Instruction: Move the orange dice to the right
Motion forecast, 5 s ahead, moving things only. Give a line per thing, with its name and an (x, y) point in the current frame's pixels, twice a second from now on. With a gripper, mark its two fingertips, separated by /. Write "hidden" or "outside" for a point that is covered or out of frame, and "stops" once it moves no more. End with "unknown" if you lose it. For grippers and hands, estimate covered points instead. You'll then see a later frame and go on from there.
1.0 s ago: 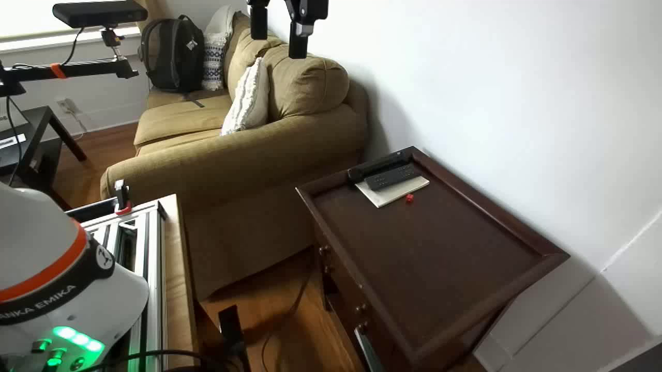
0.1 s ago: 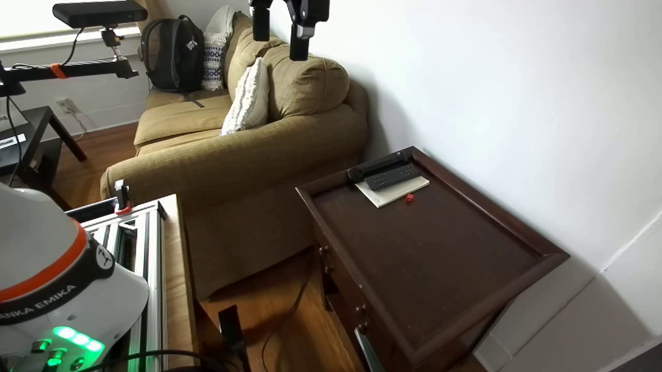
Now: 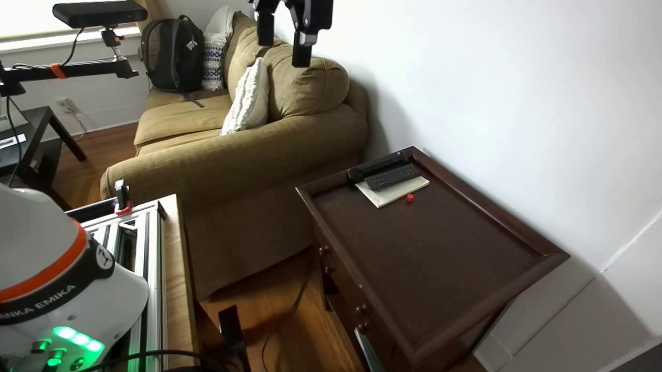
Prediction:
gripper: (301, 66)/(267, 47) (350, 135)/(326, 109) (369, 161)/(360, 135) (374, 163)/(366, 138) (374, 164)/(367, 138) (388, 172)/(383, 146) (399, 188)/(397, 163) (403, 197)/(404, 172) (407, 202)/(410, 179) (410, 207)/(414, 184) (412, 206)/(414, 192)

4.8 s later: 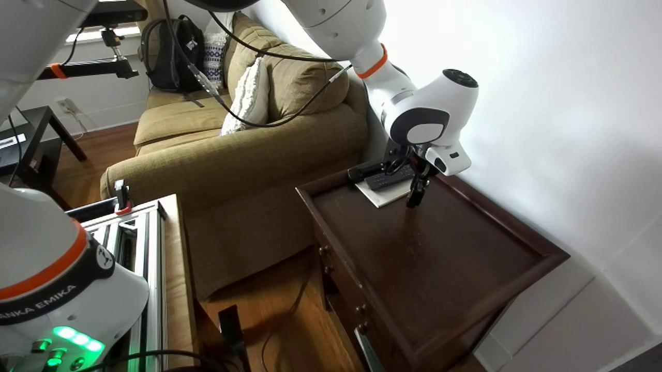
orange dice: hidden (411, 196) (412, 195) (417, 163) (420, 145) (417, 138) (414, 141) (411, 163) (427, 238) (481, 251) (481, 251)
gripper: (411, 207)/(414, 188) (413, 201)/(414, 196) (414, 200)/(415, 195) (421, 170)/(421, 166) (425, 148)/(425, 144) (423, 142)/(423, 138) (421, 142)/(420, 138) (420, 152)/(419, 146) (422, 162)/(421, 144) stops

